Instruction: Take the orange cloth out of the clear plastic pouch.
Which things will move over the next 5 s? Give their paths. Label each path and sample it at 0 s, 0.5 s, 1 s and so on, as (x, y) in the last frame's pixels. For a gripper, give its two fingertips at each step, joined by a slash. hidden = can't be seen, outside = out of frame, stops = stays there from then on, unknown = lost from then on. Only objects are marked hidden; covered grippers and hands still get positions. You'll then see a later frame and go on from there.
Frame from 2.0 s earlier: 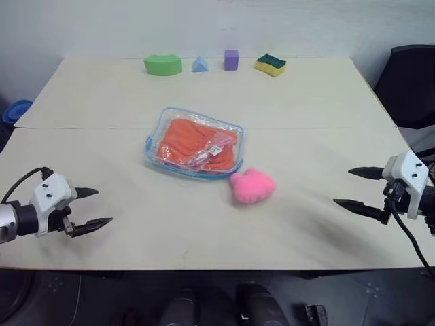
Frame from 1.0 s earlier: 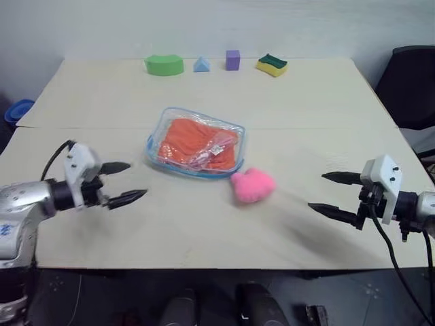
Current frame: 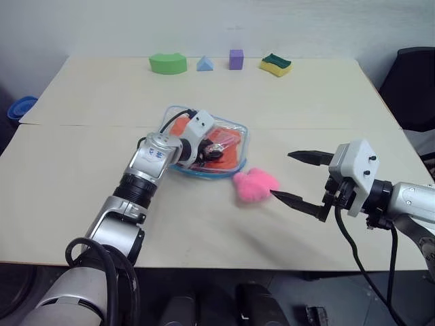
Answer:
clear plastic pouch with blue trim: (196, 143) (196, 143) (196, 143) (196, 143) (196, 143) (200, 142) (202, 154) (205, 163) stops
orange cloth: (197, 145) (197, 145) (197, 145) (197, 145) (197, 145) (202, 143) (204, 155) (206, 163) stops
pink plush toy: (253, 186) (253, 186) (253, 186) (253, 186) (253, 186) (253, 186) (260, 191) (267, 198) (264, 197) (251, 221) (238, 220)
pink cord in clear wrapper: (215, 147) (194, 134) (66, 154) (52, 177) hidden (49, 179) stops
left gripper: (213, 143)/(224, 154) (201, 132)/(200, 135) (72, 148)/(72, 152) (83, 160)/(84, 173) (152, 144)/(154, 176) (167, 158)/(167, 161) (172, 176)/(172, 179) (175, 186)/(175, 190) (167, 181)/(172, 204) (171, 173)/(175, 196) (213, 181)/(215, 204)
right gripper: (287, 154)/(270, 191) (274, 156)/(260, 193) (252, 157)/(245, 196) (252, 159)/(245, 197) (264, 161)/(255, 198) (271, 162)/(258, 198) (269, 163)/(257, 199) (285, 181)/(276, 215) (278, 185)/(267, 209) (269, 221)/(263, 229) (249, 211)/(241, 229)

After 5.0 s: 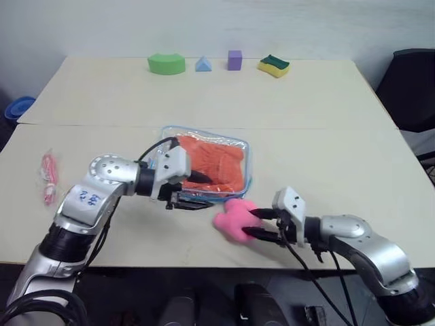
clear plastic pouch with blue trim: (202, 164) (202, 164) (202, 164) (203, 161) (204, 158) (215, 162) (226, 168) (230, 171) (232, 171) (239, 169) (254, 168)
orange cloth: (204, 164) (204, 164) (204, 164) (205, 162) (205, 160) (217, 162) (227, 169) (231, 172) (233, 172) (239, 170) (254, 170)
pink plush toy: (238, 220) (241, 221) (245, 219) (236, 216) (226, 212) (197, 204) (169, 201) (160, 202) (162, 209) (169, 201) (199, 213)
left gripper: (213, 181)/(215, 204) (243, 208)/(235, 231) (239, 217)/(234, 230) (225, 213)/(223, 223) (212, 209)/(211, 217) (184, 203)/(186, 213) (157, 199)/(161, 213) (120, 177)/(130, 195) (198, 181)/(193, 206) (203, 183)/(202, 189) (228, 162)/(230, 168)
right gripper: (249, 211)/(241, 229) (271, 191)/(266, 226) (250, 173)/(256, 202) (247, 178)/(250, 194) (244, 183)/(245, 185) (260, 179)/(261, 188) (277, 180)/(276, 196) (298, 189)/(294, 225) (285, 204)/(281, 244) (282, 203)/(275, 241) (269, 199)/(261, 220)

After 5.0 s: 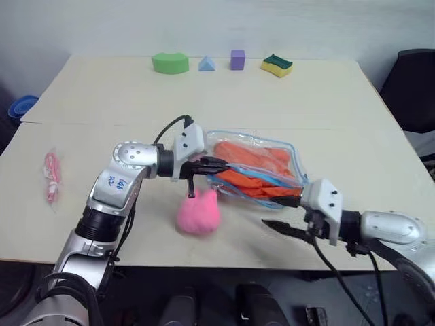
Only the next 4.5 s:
clear plastic pouch with blue trim: (254, 168) (256, 170) (255, 170) (254, 170) (251, 169) (251, 165) (257, 170) (250, 163) (238, 171) (242, 175)
orange cloth: (254, 170) (254, 170) (252, 170) (251, 170) (249, 168) (250, 165) (265, 179) (309, 214) (362, 168) (340, 170)
pink plush toy: (199, 213) (203, 213) (204, 214) (204, 214) (203, 215) (207, 211) (214, 212) (206, 211) (197, 225) (203, 230)
left gripper: (228, 162)/(230, 168) (230, 175)/(232, 179) (233, 176)/(235, 180) (234, 179)/(237, 182) (236, 177)/(239, 181) (238, 172)/(241, 175) (243, 164)/(245, 167) (221, 176)/(223, 179) (212, 192)/(214, 198) (217, 187)/(220, 199)
right gripper: (269, 199)/(261, 220) (275, 182)/(262, 198) (281, 172)/(264, 195) (279, 170)/(262, 198) (246, 164)/(243, 193) (243, 187)/(243, 190) (254, 198)/(254, 203) (319, 237)/(322, 243) (361, 190)/(356, 196) (332, 189)/(318, 202)

